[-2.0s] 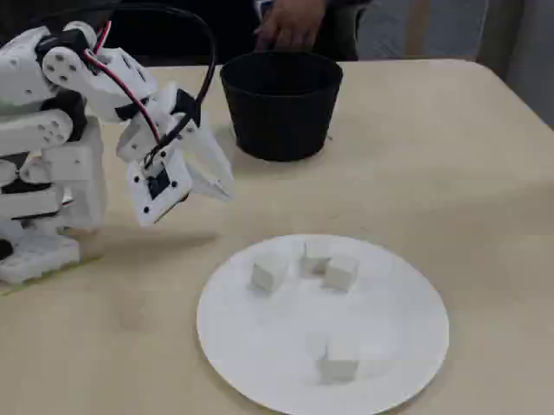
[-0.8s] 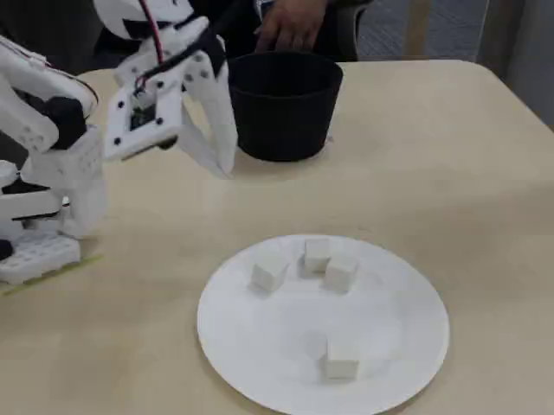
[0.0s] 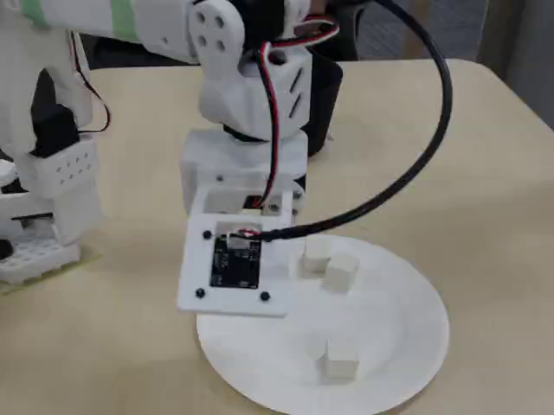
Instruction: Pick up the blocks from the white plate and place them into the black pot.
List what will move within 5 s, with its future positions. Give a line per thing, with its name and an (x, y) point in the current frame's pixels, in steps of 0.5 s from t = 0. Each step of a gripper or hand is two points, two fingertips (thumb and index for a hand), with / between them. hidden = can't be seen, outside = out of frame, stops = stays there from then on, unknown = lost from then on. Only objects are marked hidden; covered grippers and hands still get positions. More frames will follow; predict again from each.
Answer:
white cube block: (342, 358) (342, 358) hidden hidden hidden hidden (404, 73) (310, 44) (271, 43) hidden hidden
gripper: (235, 279)/(235, 279) (270, 317)/(335, 324) (289, 339)/(379, 348) (304, 348)/(394, 358) (311, 355)/(362, 363) (317, 351)/(340, 356) (399, 101)/(421, 90) (276, 31)/(286, 18) (264, 54)/(272, 42) (265, 67)/(286, 40) (281, 95)/(281, 95)

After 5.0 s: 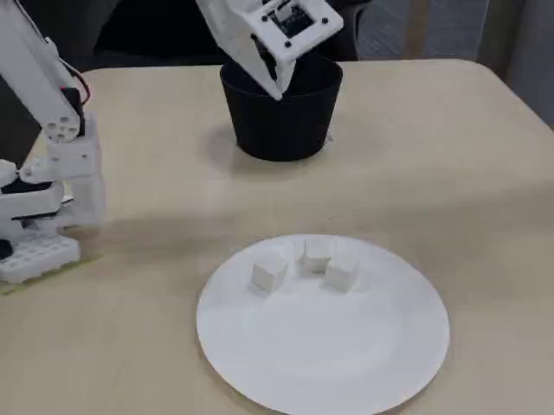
white cube block: (317, 256) (317, 256) (317, 256) (317, 256) (317, 256) hidden (354, 114) (308, 51) (286, 51) hidden hidden
gripper: (281, 95)/(281, 95) (282, 178)/(283, 178) (275, 218)/(332, 207) (275, 245)/(334, 238) (293, 256)/(347, 249) (296, 265)/(317, 264) (344, 178)/(363, 170) (306, 58)/(317, 46) (278, 63)/(287, 51) (280, 71)/(300, 48) (347, 102)/(347, 102)

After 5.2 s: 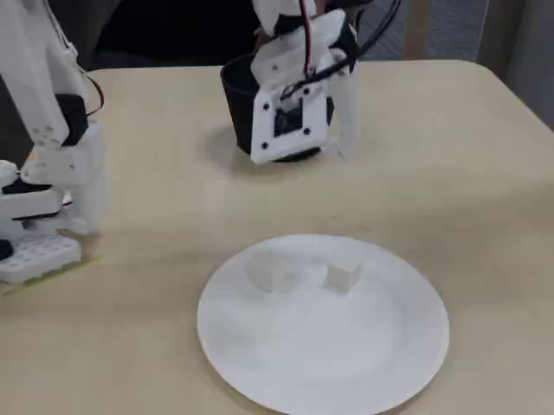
white cube block: (344, 272) (344, 272) (344, 272) (345, 272) (373, 226) (372, 106) (298, 49) hidden hidden hidden hidden
gripper: (346, 156)/(346, 156) (326, 230)/(328, 230) (319, 254)/(372, 273) (327, 274)/(365, 289) (354, 271)/(373, 276) (386, 89)/(403, 79) (288, 66)/(299, 57) (285, 74)/(312, 50) (319, 93)/(319, 93) (263, 163)/(264, 163) (251, 215)/(252, 215)

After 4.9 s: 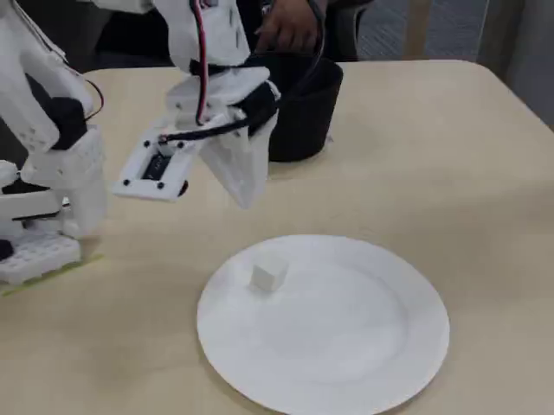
white cube block: (269, 271) (269, 271) (269, 271) (298, 258) (327, 244) (356, 230) (370, 6) (306, 4) hidden hidden hidden
gripper: (248, 208)/(248, 208) (233, 240)/(274, 258) (241, 254)/(296, 283) (228, 259)/(281, 290) (254, 269)/(271, 279) (336, 240)/(358, 242) (362, 19)/(378, 4) (296, 17)/(304, 3) (282, 75)/(295, 53) (290, 61)/(292, 58) (282, 83)/(282, 83)

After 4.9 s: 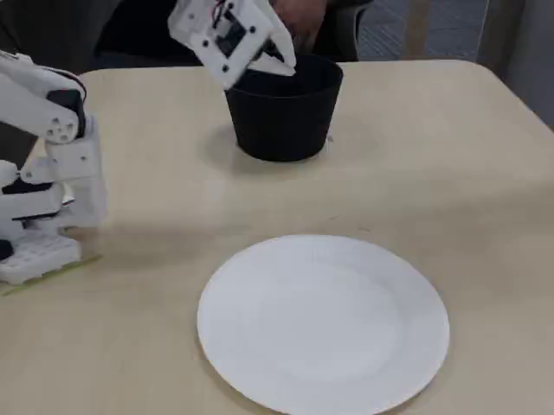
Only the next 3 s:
human hand: (255, 34)/(259, 52) (255, 33)/(258, 52) (255, 32)/(257, 52) (256, 31)/(258, 52) (253, 30)/(257, 49) (247, 29)/(254, 44) (241, 28)/(251, 40)
gripper: (292, 71)/(292, 71) (243, 144)/(243, 144) (227, 183)/(227, 183) (221, 200)/(221, 200) stops

